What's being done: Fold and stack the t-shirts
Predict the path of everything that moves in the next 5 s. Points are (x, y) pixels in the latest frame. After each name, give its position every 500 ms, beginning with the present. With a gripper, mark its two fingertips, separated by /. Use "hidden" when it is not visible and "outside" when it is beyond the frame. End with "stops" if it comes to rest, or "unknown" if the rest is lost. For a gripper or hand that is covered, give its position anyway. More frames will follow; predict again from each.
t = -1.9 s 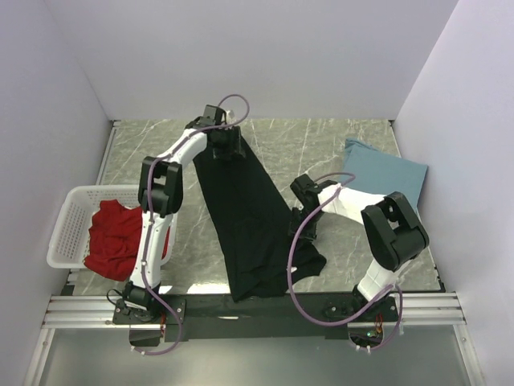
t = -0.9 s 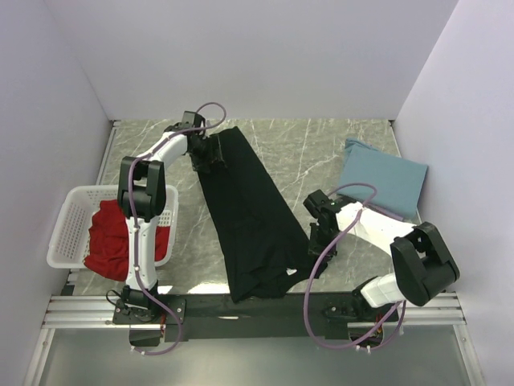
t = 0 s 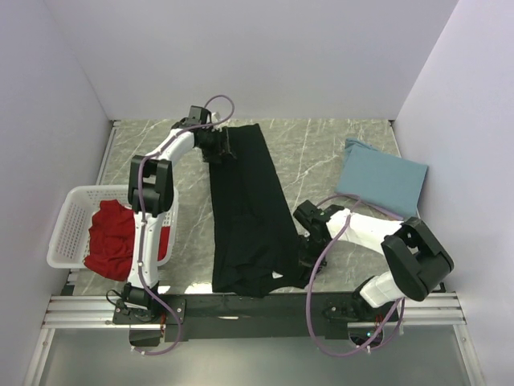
black t-shirt: (252, 217) (255, 218) (257, 219) (257, 219) (257, 221) (257, 230) (256, 239) (255, 244) stops
robot's left gripper: (222, 163)/(236, 159) (237, 162)/(252, 159) (232, 161)/(248, 157) (229, 161)/(244, 156) (226, 170)/(242, 165) (226, 184)/(242, 180) (228, 177)/(245, 173) (223, 148)/(239, 143) (214, 147)/(229, 141) (220, 150)/(232, 144) (222, 150)/(231, 146)
robot's right gripper: (299, 277)/(304, 278) (293, 284)/(298, 285) (286, 206)/(294, 208) (282, 179)/(288, 180) (274, 191)/(279, 192) (276, 209)/(281, 210) (279, 206)/(285, 207) (291, 148)/(297, 150) (286, 143)/(292, 145) (282, 145)/(288, 147) (271, 148)/(278, 150)

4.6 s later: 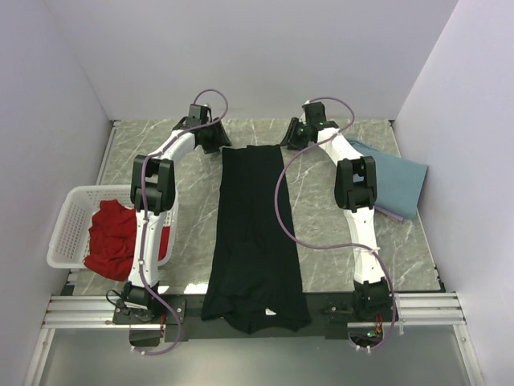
black t-shirt: (255, 244) (255, 244) (255, 244) (255, 244) (256, 228) (257, 225) (256, 232) (256, 240) (255, 247) stops
robot's left gripper: (220, 150)/(231, 145) (223, 151)/(230, 147) (227, 152)/(229, 151) (230, 150)/(230, 150) (234, 131)/(234, 131) (234, 139)/(234, 139) (233, 147)/(233, 147) (231, 172)/(231, 172) (227, 198)/(227, 198) (226, 209)/(227, 209) (217, 215)/(229, 214)
robot's right gripper: (280, 146)/(286, 148) (271, 148)/(277, 151) (273, 149)/(276, 150) (277, 148)/(277, 148) (285, 133)/(285, 133) (287, 129)/(287, 129) (284, 164)/(284, 164) (287, 185)/(287, 185) (284, 209)/(284, 209) (287, 212)/(287, 212) (292, 219)/(299, 220)

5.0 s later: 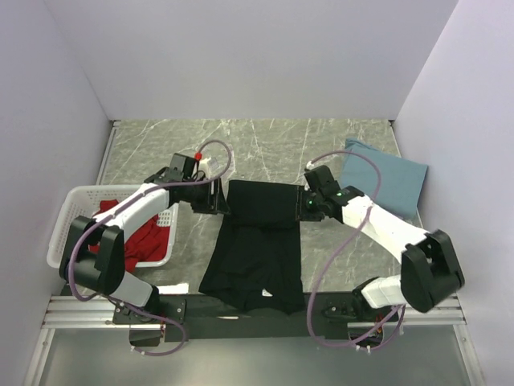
robot's left gripper: (217, 213)/(230, 212) (231, 193)/(242, 191) (231, 212)/(242, 210) (228, 217)/(240, 215) (224, 222)/(236, 221) (219, 237)/(232, 237) (220, 233)/(232, 233) (224, 219)/(237, 219) (228, 216)/(240, 214) (228, 217)/(241, 215) (231, 194)/(243, 192)
robot's right gripper: (292, 218)/(300, 218) (275, 196)/(282, 197) (271, 222)/(277, 221) (265, 232)/(271, 232) (268, 232)/(273, 231) (254, 212)/(259, 212) (252, 215)/(258, 215) (255, 224)/(260, 224) (260, 233)/(264, 233) (264, 243)/(268, 242) (270, 219)/(277, 218)

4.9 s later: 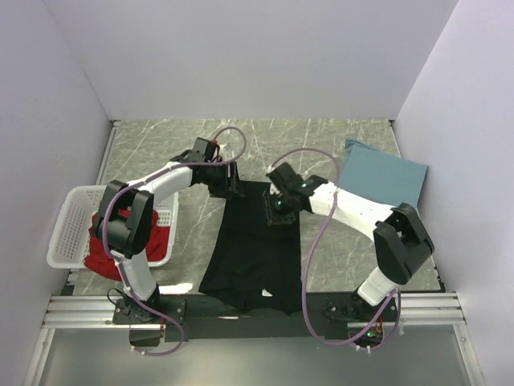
black t-shirt: (258, 249) (258, 249) (258, 249) (258, 249) (259, 242) (265, 214) (270, 190) (266, 175) (264, 183) (263, 187) (263, 189)
robot's left gripper: (231, 197)/(244, 195) (225, 185)/(238, 182) (230, 183)/(240, 180) (232, 183)/(239, 181) (237, 179)/(237, 179) (238, 158)/(238, 158) (243, 135)/(243, 135) (241, 112)/(241, 112) (238, 145)/(238, 145) (236, 168)/(236, 168) (235, 190)/(235, 190)
robot's right gripper: (266, 227)/(272, 227) (288, 196)/(297, 197) (297, 192)/(305, 193) (293, 189)/(300, 191) (294, 186)/(294, 186) (295, 157)/(295, 157) (299, 134)/(299, 134) (301, 120)/(301, 120) (301, 148)/(301, 148) (302, 170)/(302, 170) (299, 195)/(299, 195)

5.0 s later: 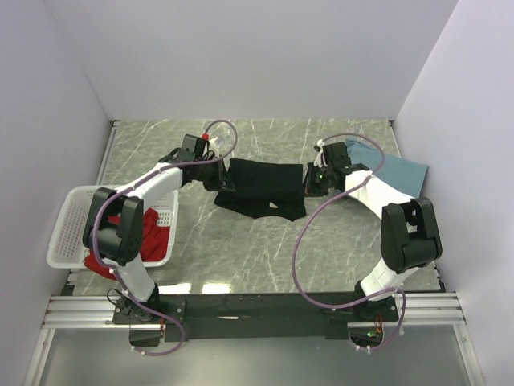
robot's left gripper: (235, 189)/(235, 189) (222, 208)/(234, 206) (231, 166)/(246, 163) (243, 183)/(256, 177) (254, 173)/(264, 166) (253, 178)/(263, 170) (250, 166)/(261, 158) (224, 173)/(239, 167) (223, 187)/(236, 179) (230, 192)/(240, 186) (235, 196)/(242, 191)
robot's right gripper: (299, 194)/(299, 194) (293, 201)/(295, 201) (292, 182)/(303, 184) (276, 196)/(283, 197) (274, 208)/(281, 208) (276, 212)/(283, 212) (288, 196)/(300, 198) (293, 191)/(309, 196) (294, 189)/(308, 196) (289, 188)/(301, 195) (282, 195)/(287, 197)

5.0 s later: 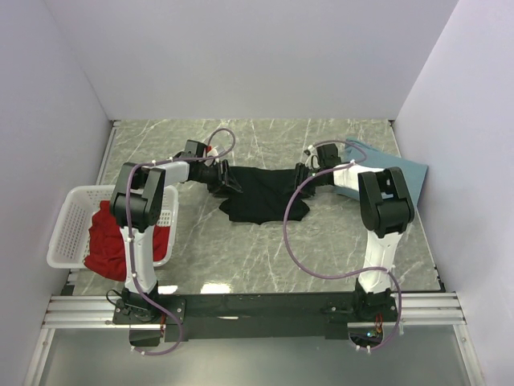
black t-shirt: (266, 195) (276, 192) (300, 180) (333, 169) (352, 168) (363, 159) (371, 163) (375, 169) (380, 176) stops
robot's left gripper: (235, 196)/(242, 191) (235, 196)/(246, 189) (231, 194)/(241, 186) (231, 194)/(241, 186) (231, 194)/(241, 186) (231, 195)/(241, 187) (231, 195)/(241, 188) (230, 196)/(240, 189) (226, 185)/(238, 179) (215, 159)/(232, 153) (186, 156)/(209, 147)
robot's right gripper: (282, 195)/(287, 197) (292, 195)/(292, 195) (320, 174)/(320, 174) (346, 157)/(346, 157) (362, 157)/(362, 157) (374, 148)/(374, 148) (389, 156)/(390, 156) (401, 163)/(401, 163) (403, 168)/(427, 174) (376, 164)/(401, 171) (312, 168)/(334, 175)

